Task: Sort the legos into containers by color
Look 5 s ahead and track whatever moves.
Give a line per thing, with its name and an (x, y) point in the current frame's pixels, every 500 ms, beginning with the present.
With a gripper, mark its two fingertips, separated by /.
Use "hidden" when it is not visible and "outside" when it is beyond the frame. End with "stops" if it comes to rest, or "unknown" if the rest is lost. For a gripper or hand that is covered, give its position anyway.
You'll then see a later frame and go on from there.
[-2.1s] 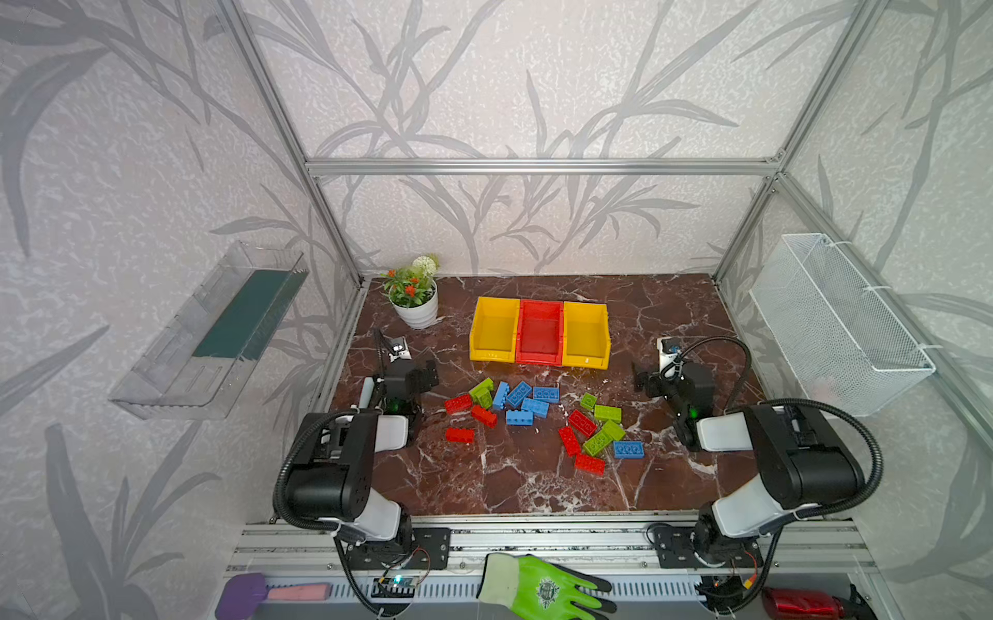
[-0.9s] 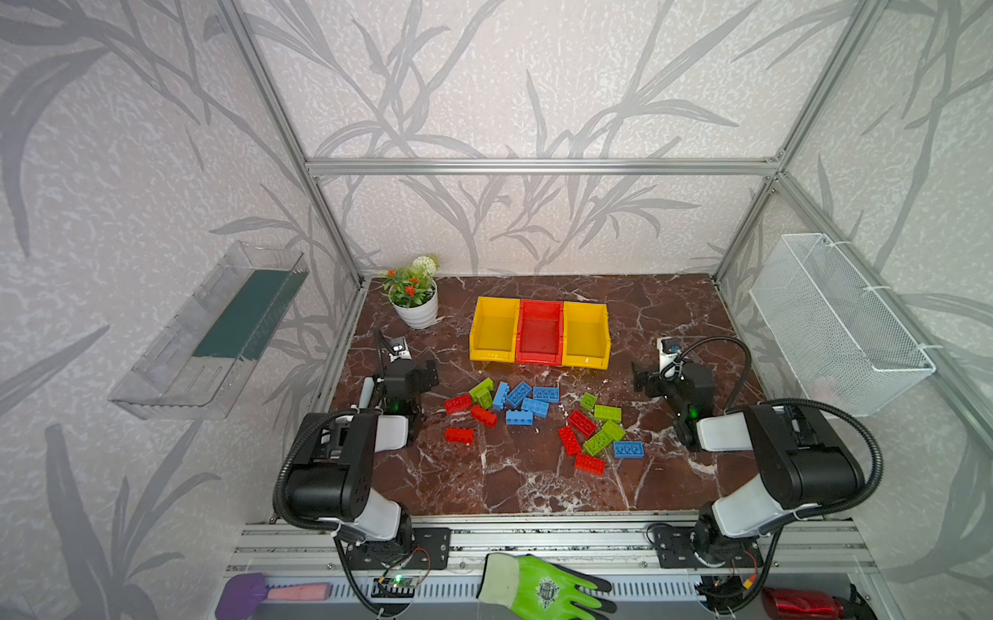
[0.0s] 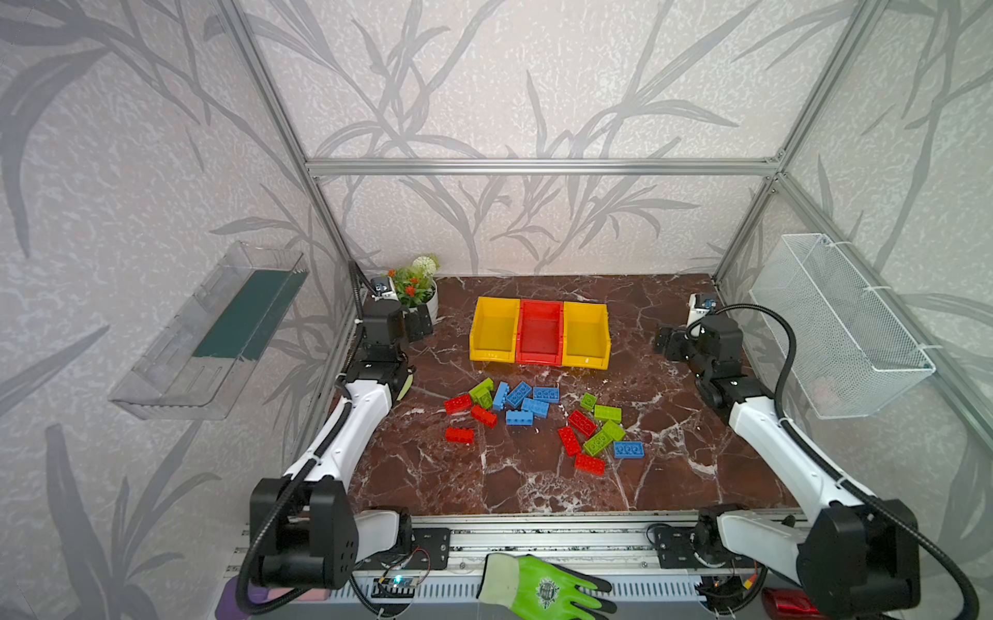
small green lego brick: (588, 401) (588, 401) (588, 401) (588, 401) (588, 401) (588, 401) hidden hidden hidden (569, 332) (569, 332)
robot's left gripper: (380, 314)/(421, 306) (463, 361)/(503, 367) (464, 373)/(505, 380) (463, 373)/(504, 381) (465, 372)/(505, 382) (466, 372)/(506, 382) (486, 344)/(525, 355) (486, 324)/(525, 333) (477, 316)/(515, 322) (479, 322)/(516, 328) (499, 341)/(536, 350)
robot's right gripper: (656, 325)/(698, 329) (617, 386)/(657, 382) (588, 390)/(614, 390) (575, 393)/(602, 396) (574, 396)/(595, 400) (578, 399)/(591, 401) (572, 350)/(585, 351) (572, 330)/(584, 331) (563, 323)/(584, 324) (577, 338)/(608, 337) (598, 403)/(633, 405)

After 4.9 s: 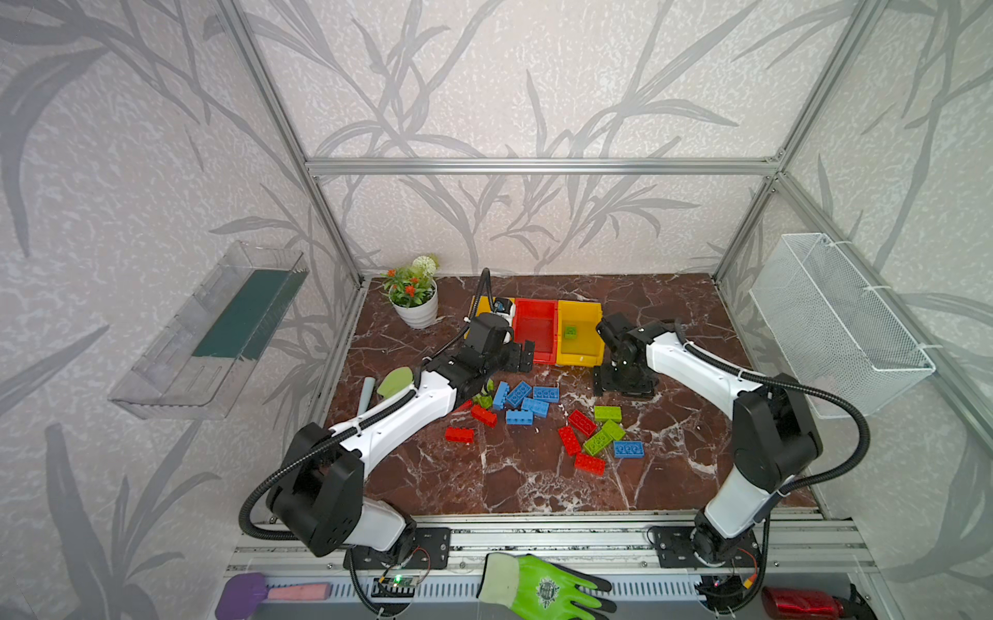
green lego brick: (608, 412) (608, 413) (607, 409) (599, 383) (582, 341) (579, 327) (581, 344) stops
robot's left gripper: (496, 338)/(533, 347) (490, 350)/(529, 357) (476, 360)/(516, 365) (475, 360)/(515, 365) (488, 338)/(527, 347) (485, 331)/(523, 339) (487, 321)/(526, 329) (495, 340)/(534, 347) (519, 372)/(560, 384) (504, 382)/(547, 393) (503, 381)/(546, 392)
robot's right gripper: (598, 393)/(633, 395) (588, 406)/(622, 409) (592, 412)/(618, 414) (584, 377)/(609, 378) (568, 338)/(592, 337) (565, 323)/(589, 322) (564, 314)/(592, 314) (582, 344)/(612, 342) (610, 426)/(639, 427) (611, 436)/(637, 436) (616, 428)/(641, 426)

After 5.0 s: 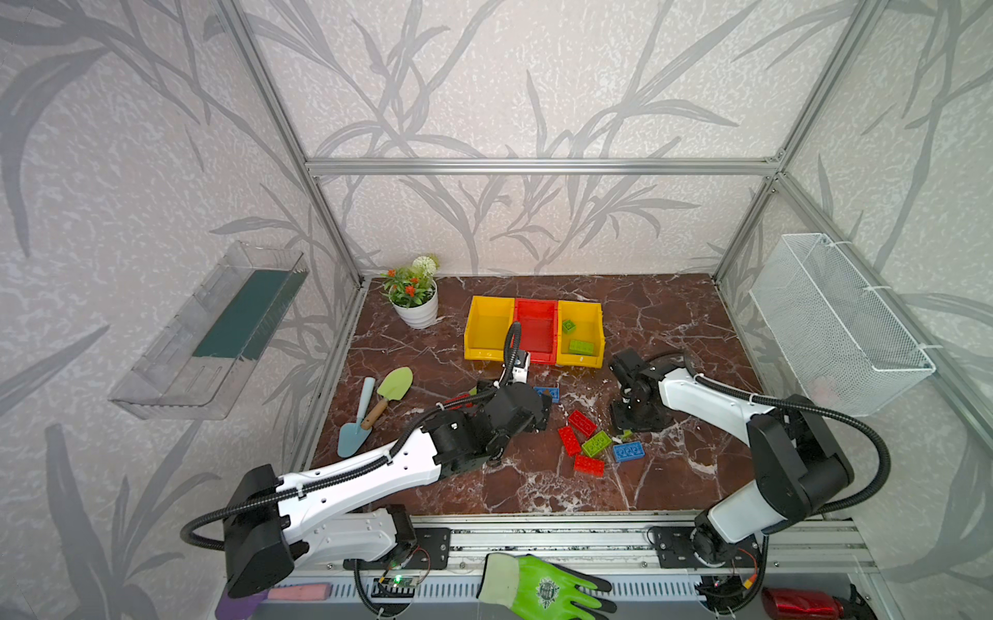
green lego brick: (624, 432) (625, 425) (614, 394) (583, 340) (571, 331) stops
robot's left gripper: (503, 381)/(546, 393) (496, 377)/(540, 388) (481, 368)/(524, 375) (479, 344)/(520, 350) (479, 334)/(519, 338) (489, 337)/(529, 341) (492, 384)/(534, 392) (466, 403)/(509, 406) (459, 406)/(502, 409) stops
robot's right gripper: (616, 430)/(642, 428) (617, 426)/(633, 424) (607, 393)/(620, 393) (578, 340)/(590, 340) (565, 319)/(585, 318) (586, 353)/(609, 351) (590, 432)/(620, 425) (587, 448)/(617, 438) (586, 451)/(615, 440) (586, 455)/(611, 444) (594, 448)/(605, 443)

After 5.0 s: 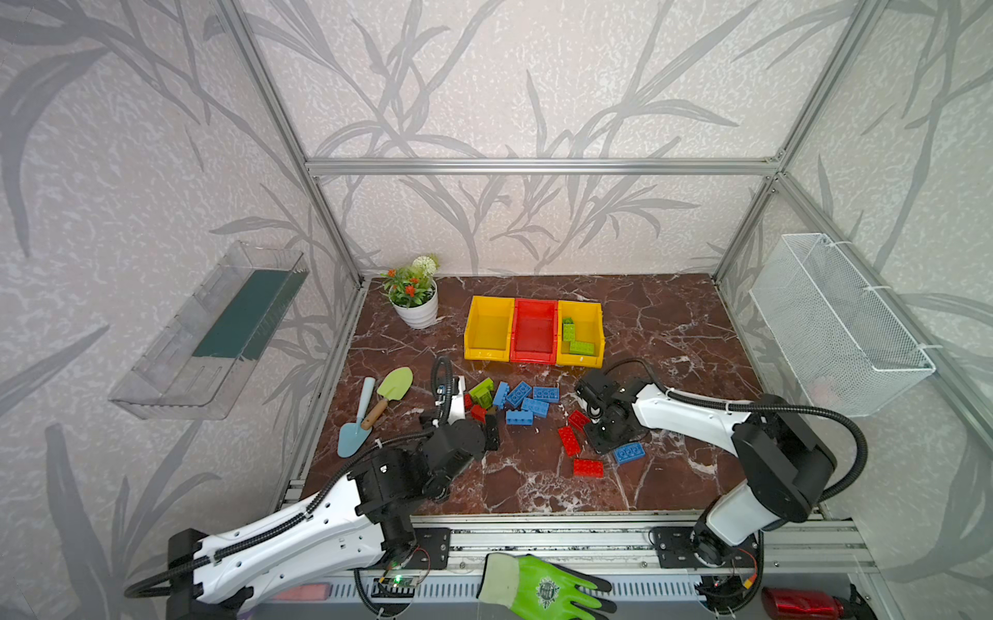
robot's left gripper: (452, 408)/(496, 409) (455, 404)/(498, 406) (450, 378)/(492, 375) (462, 350)/(501, 347) (462, 344)/(501, 341) (465, 351)/(502, 348) (457, 388)/(489, 380) (459, 402)/(483, 392) (466, 403)/(488, 389) (471, 404)/(487, 394) (477, 397)/(488, 391)
robot's right gripper: (594, 448)/(605, 443) (584, 411)/(593, 407) (573, 341)/(581, 340) (564, 321)/(572, 320) (571, 320)/(586, 318) (568, 315)/(595, 313) (571, 358)/(607, 351) (597, 389)/(636, 385) stops

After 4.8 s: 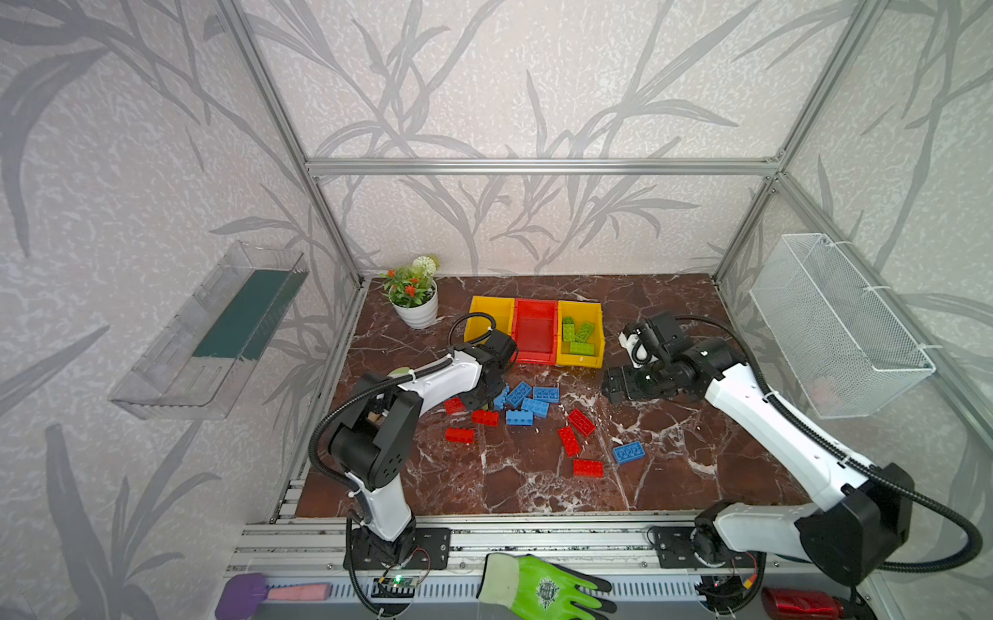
small green lego brick: (484, 401) hidden hidden (576, 335) stops
robot's left gripper: (475, 401)/(486, 394) (496, 362)/(507, 356) (561, 322)/(573, 319) (573, 324)/(591, 322) (559, 320)/(586, 316) (469, 373)/(499, 359) (465, 389)/(492, 372) (466, 396)/(492, 380) (472, 389)/(494, 376) (476, 385)/(495, 374) (477, 378)/(498, 369)
robot's right gripper: (603, 391)/(642, 387) (605, 389)/(644, 386) (622, 390)/(663, 390) (641, 399)/(686, 401) (635, 393)/(680, 394) (610, 385)/(650, 384) (598, 388)/(637, 385) stops

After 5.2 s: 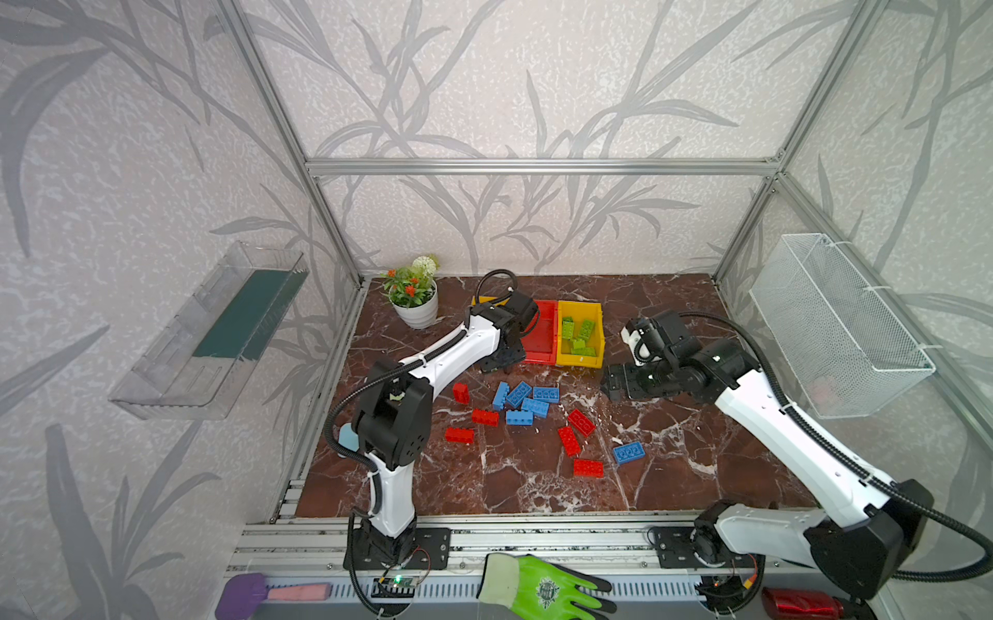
red lego brick: (461, 394) (461, 394) hidden hidden hidden hidden (461, 394) (461, 394) (462, 394) (467, 385) (479, 351)
robot's left gripper: (489, 365)/(510, 357) (543, 327)/(566, 322) (569, 319)/(591, 315) (571, 314)/(603, 307) (497, 336)/(532, 324) (429, 410)/(462, 385) (430, 388)/(466, 377) (445, 388)/(476, 390) (453, 392)/(474, 394) (460, 392)/(471, 393) (473, 348)/(484, 348)
robot's right gripper: (601, 387)/(641, 384) (626, 393)/(668, 391) (649, 404)/(694, 403) (653, 403)/(700, 402) (633, 394)/(677, 391) (596, 395)/(635, 387) (591, 395)/(631, 387) (587, 385)/(627, 377) (587, 386)/(627, 377) (588, 386)/(629, 378) (592, 391)/(633, 383)

